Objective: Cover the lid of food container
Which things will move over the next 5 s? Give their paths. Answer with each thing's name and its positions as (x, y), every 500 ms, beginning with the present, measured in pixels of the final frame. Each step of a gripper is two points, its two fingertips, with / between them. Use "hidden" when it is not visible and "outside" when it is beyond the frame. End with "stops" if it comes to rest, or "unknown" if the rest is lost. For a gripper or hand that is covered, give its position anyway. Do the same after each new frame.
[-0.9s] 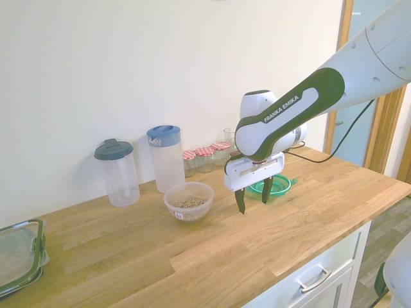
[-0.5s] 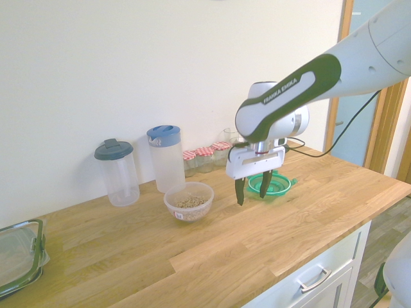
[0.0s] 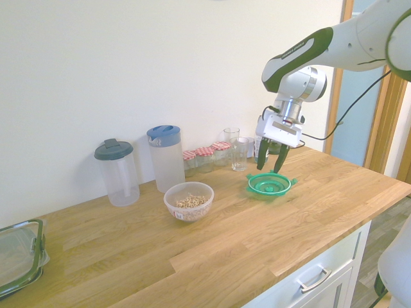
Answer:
green plastic lid: (270, 185) (270, 185) (270, 185) (270, 185) (269, 185) (268, 186) (268, 183) (270, 174) (271, 145) (257, 144) (243, 144)
robot gripper: (259, 169)/(275, 173) (276, 160)/(288, 165) (280, 169)/(291, 176) (273, 175)/(285, 182) (270, 178)/(282, 184) (270, 182)/(278, 186) (273, 182)/(276, 183) (277, 173)/(280, 173) (278, 139)/(281, 139) (261, 135)/(264, 133) (245, 135)/(247, 133)

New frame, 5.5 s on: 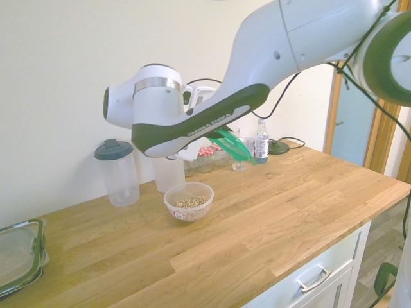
green plastic lid: (231, 145) (209, 162) (197, 172) (194, 174) (195, 178) (194, 179) (192, 181) (191, 184) (189, 188) (186, 192) (184, 196)
robot gripper: (229, 136)/(231, 132) (205, 154)/(206, 150) (192, 165)/(194, 161) (189, 168)/(190, 164) (189, 173)/(191, 169) (189, 173)/(190, 169) (187, 176)/(188, 172) (183, 181)/(186, 172) (177, 190)/(183, 168) (170, 192)/(181, 165) (166, 193)/(179, 164)

